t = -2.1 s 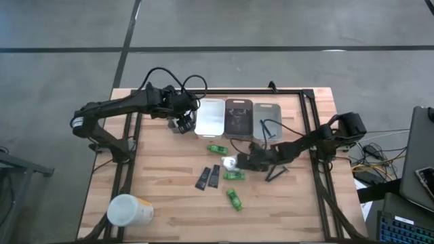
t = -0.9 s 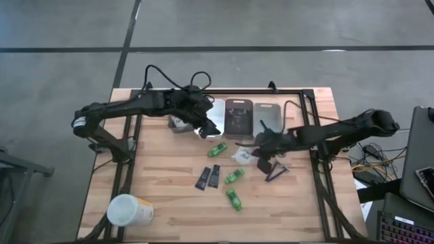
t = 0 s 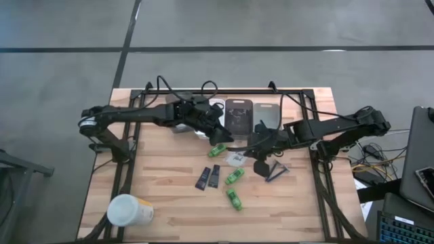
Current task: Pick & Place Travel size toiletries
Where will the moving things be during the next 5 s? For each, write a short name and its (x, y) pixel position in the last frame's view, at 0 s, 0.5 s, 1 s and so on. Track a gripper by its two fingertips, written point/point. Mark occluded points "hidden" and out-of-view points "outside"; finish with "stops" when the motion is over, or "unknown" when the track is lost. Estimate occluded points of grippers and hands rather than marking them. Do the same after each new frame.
white plastic packet: (236, 158) (235, 157) (237, 158) (235, 156) (232, 152) (220, 139) (192, 120) (185, 114) stops
robot's left gripper: (231, 132)/(233, 138) (232, 132)/(234, 139) (235, 139)/(236, 147) (236, 142)/(236, 146) (235, 141)/(235, 142) (218, 130)/(219, 131) (179, 108)/(179, 108) (182, 111)/(182, 112) (183, 116)/(183, 117) (178, 109)/(180, 111) (177, 111)/(179, 113)
robot's right gripper: (245, 155)/(245, 155) (244, 155)/(244, 155) (244, 155)/(244, 155) (244, 155)/(244, 155) (245, 154)/(245, 153) (258, 146)/(261, 137) (265, 139)/(271, 130) (262, 143)/(269, 133) stops

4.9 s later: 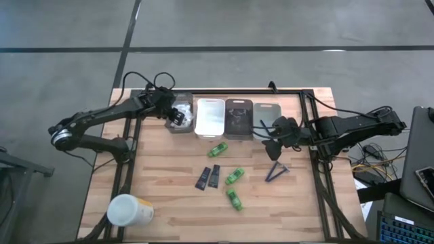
robot's left gripper: (177, 110)/(180, 112) (173, 117)/(175, 118) (170, 109)/(173, 111) (176, 101)/(178, 102) (198, 135)/(199, 136) (205, 159)/(206, 161) (205, 169)/(209, 172) (207, 167)/(212, 171) (206, 171)/(212, 174) (199, 171)/(206, 175) (201, 166)/(206, 172)
robot's right gripper: (262, 142)/(269, 135) (262, 143)/(269, 134) (261, 144)/(270, 133) (261, 144)/(270, 133) (261, 144)/(270, 133) (260, 144)/(269, 133) (256, 145)/(264, 134) (255, 147)/(264, 137) (253, 165)/(260, 156) (254, 172)/(261, 162) (244, 161)/(253, 154)

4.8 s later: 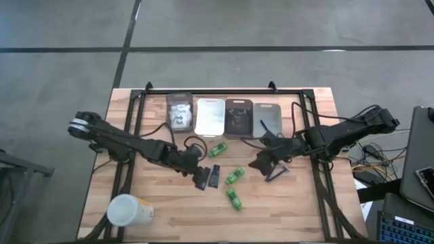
dark toiletry tube: (203, 179) (203, 179) (203, 179) (203, 179) (203, 179) (203, 179) (203, 179) (204, 165) (207, 142) (209, 119) (211, 117)
robot's left gripper: (201, 169)/(207, 175) (195, 156)/(199, 163) (187, 156)/(190, 163) (188, 157)/(193, 162) (197, 161)/(203, 165) (202, 166)/(209, 171) (205, 167)/(212, 172) (203, 170)/(209, 175) (207, 164)/(212, 167) (211, 107)/(215, 108) (213, 108)/(218, 109)
robot's right gripper: (249, 165)/(256, 156) (241, 172)/(251, 166) (238, 179)/(249, 172) (246, 171)/(259, 164) (262, 170)/(271, 158) (273, 162)/(283, 151) (276, 160)/(287, 152) (276, 159)/(286, 150) (275, 158)/(286, 150) (273, 157)/(284, 149) (272, 156)/(283, 148)

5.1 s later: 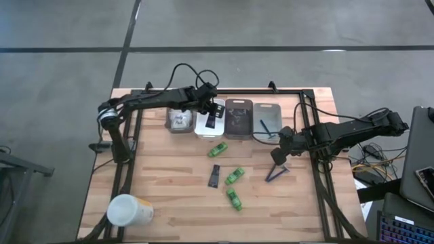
dark toiletry tube: (214, 176) (214, 176) (214, 176) (214, 176) (214, 176) (214, 176) (214, 173) (215, 169) (214, 148) (212, 121) (212, 123)
robot's left gripper: (212, 107)/(217, 108) (212, 105)/(218, 107) (218, 126)/(224, 131) (213, 151)/(221, 155) (212, 163)/(221, 165) (214, 166)/(222, 168) (213, 170)/(222, 173) (213, 169)/(220, 172) (220, 146)/(222, 147) (211, 110)/(214, 110) (214, 113)/(222, 115)

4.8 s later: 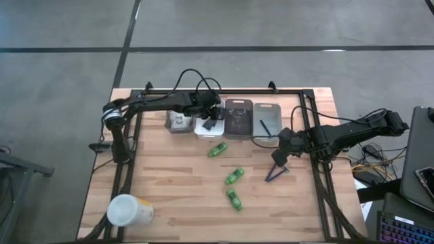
dark toiletry tube: (212, 120) (211, 127) stops
blue disposable razor: (278, 174) (278, 174) (278, 174) (278, 174) (277, 174) (275, 175) (274, 175) (276, 176) (277, 170) (276, 150) (275, 130)
robot's left gripper: (210, 113)/(217, 113) (218, 118)/(225, 123) (212, 132)/(218, 138) (200, 131)/(205, 139) (194, 132)/(198, 140) (194, 132)/(199, 140) (194, 131)/(199, 139) (194, 130)/(199, 139) (195, 130)/(199, 138) (195, 130)/(200, 138) (199, 122)/(204, 127)
robot's right gripper: (274, 155)/(284, 146) (269, 156)/(279, 146) (273, 167)/(286, 164) (277, 173)/(292, 175) (280, 173)/(287, 175) (275, 173)/(283, 176) (274, 173)/(282, 176) (276, 174)/(280, 175) (279, 174)/(280, 175) (274, 144)/(274, 144) (274, 122)/(275, 122)

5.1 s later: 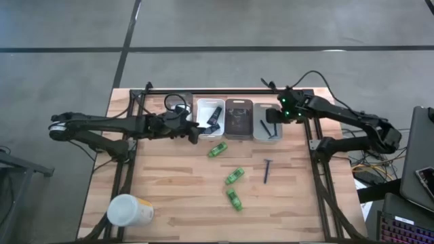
blue disposable razor: (275, 126) (266, 123) stops
blue disposable razor: (267, 171) (267, 171) (267, 171) (267, 171) (267, 171) (269, 171) (268, 168) (269, 149) (273, 121) (271, 127) (275, 127)
robot's right gripper: (273, 121)/(274, 121) (267, 121)/(272, 120) (268, 134)/(276, 134) (269, 159)/(277, 158) (263, 168)/(271, 167) (266, 170)/(272, 169) (271, 168)/(271, 168) (270, 129)/(270, 129) (272, 118)/(273, 118) (267, 123)/(273, 122) (265, 125)/(272, 125)

